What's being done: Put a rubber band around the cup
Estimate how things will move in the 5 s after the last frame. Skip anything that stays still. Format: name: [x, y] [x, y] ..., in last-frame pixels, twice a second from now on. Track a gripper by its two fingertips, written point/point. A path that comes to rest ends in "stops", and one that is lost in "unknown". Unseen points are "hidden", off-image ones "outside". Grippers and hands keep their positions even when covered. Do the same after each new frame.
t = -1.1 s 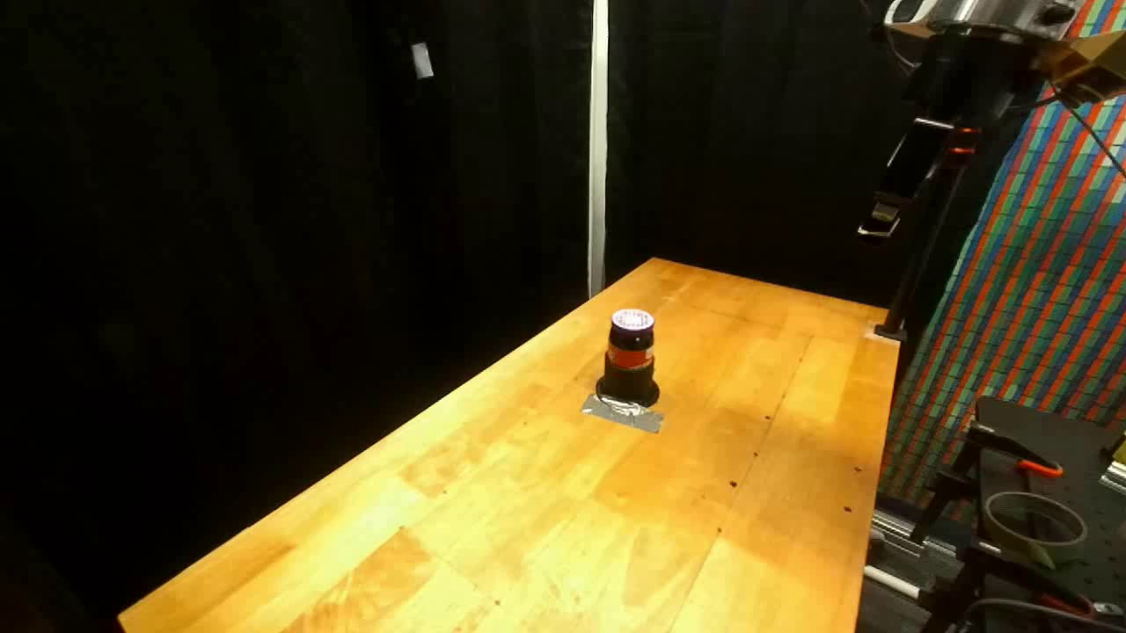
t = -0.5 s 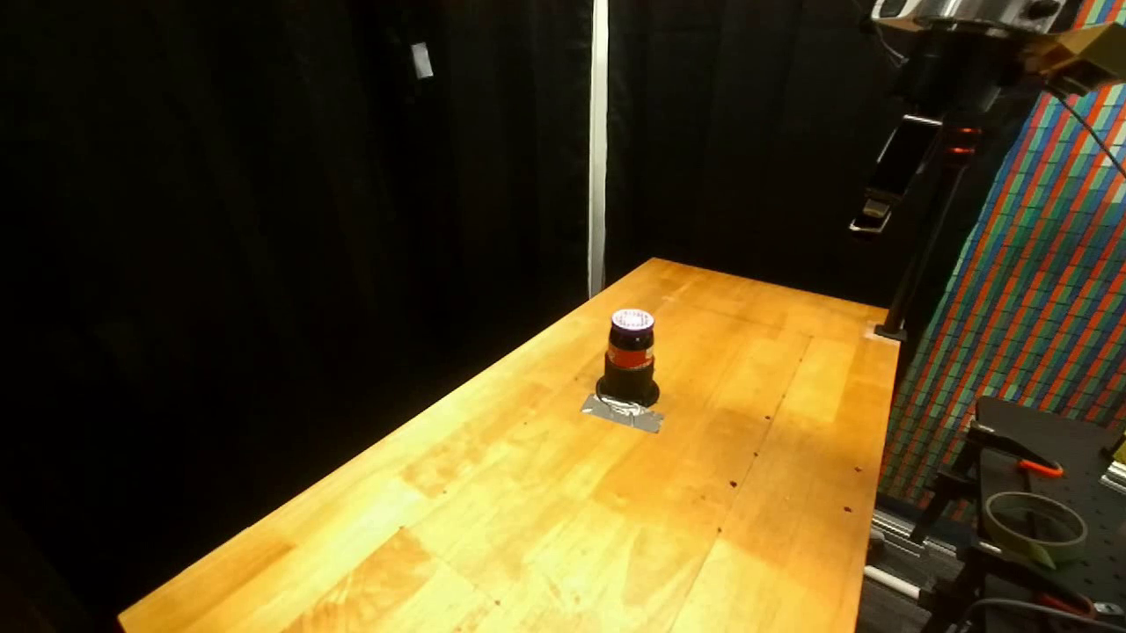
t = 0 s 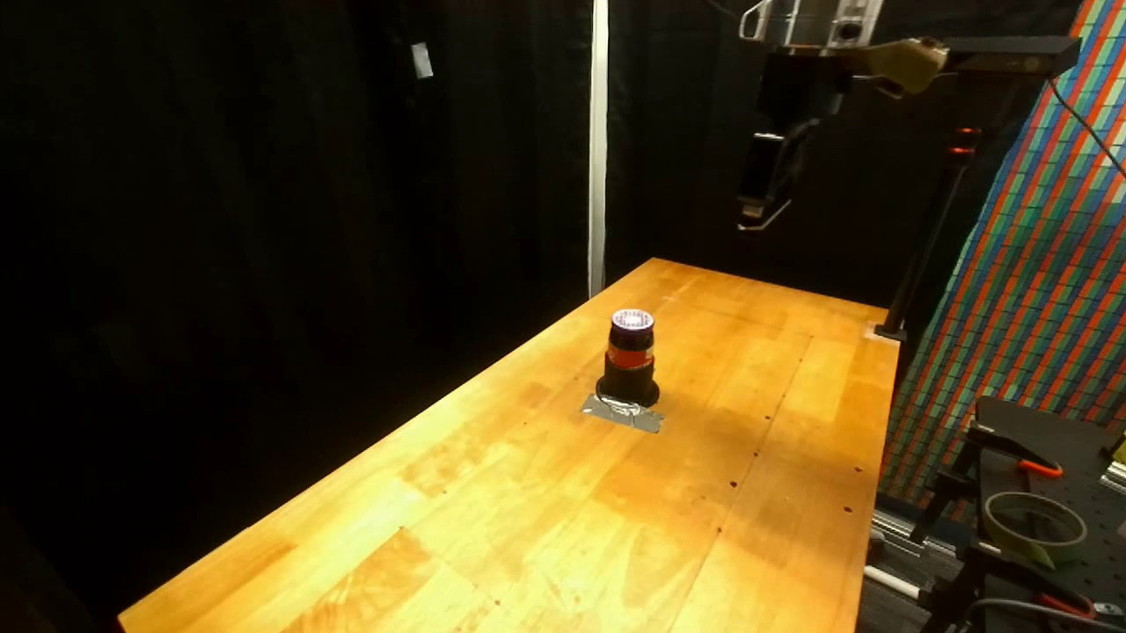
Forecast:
rubber band: [764, 220] [655, 241] [609, 287] [613, 311] [621, 314] [614, 305] [625, 316] [641, 324] [654, 338] [652, 344] [640, 343]
gripper: [771, 210]/[747, 234] [668, 233]/[636, 254] [628, 279]/[595, 299] [628, 308]/[595, 328] [641, 309]/[607, 328] [631, 297]/[596, 314] [644, 310]/[609, 329] [657, 322]/[622, 341] [675, 331]/[638, 350] [661, 350]/[635, 360] [654, 356]/[651, 357]

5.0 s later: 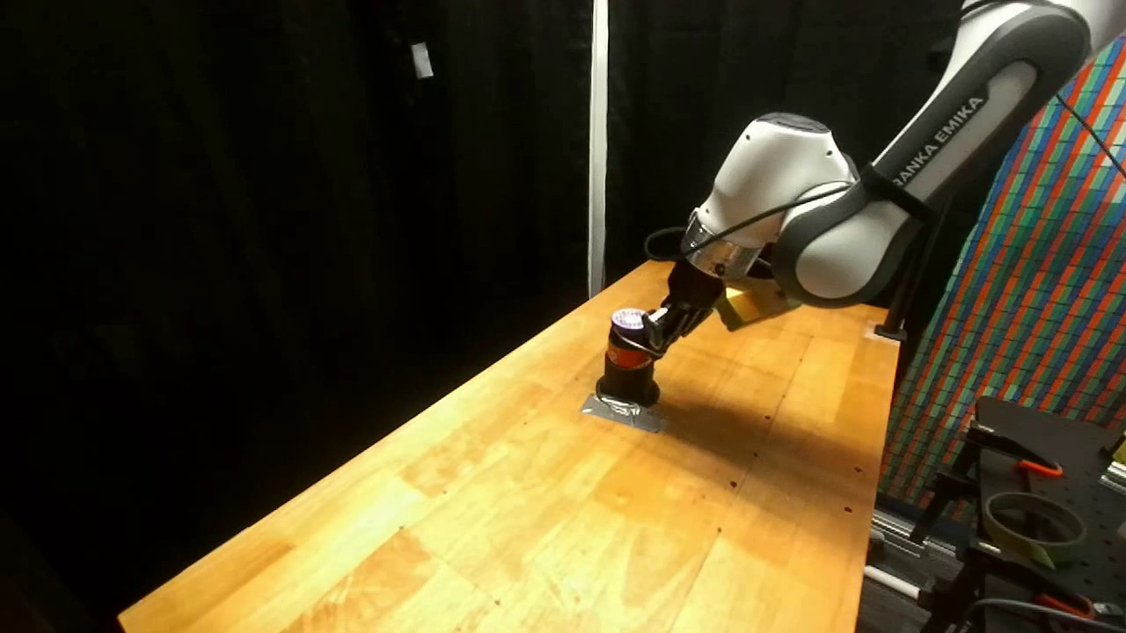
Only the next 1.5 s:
gripper: [654, 356]/[651, 357] [651, 354]/[648, 356] [649, 341]/[647, 342] [659, 329]/[656, 330]

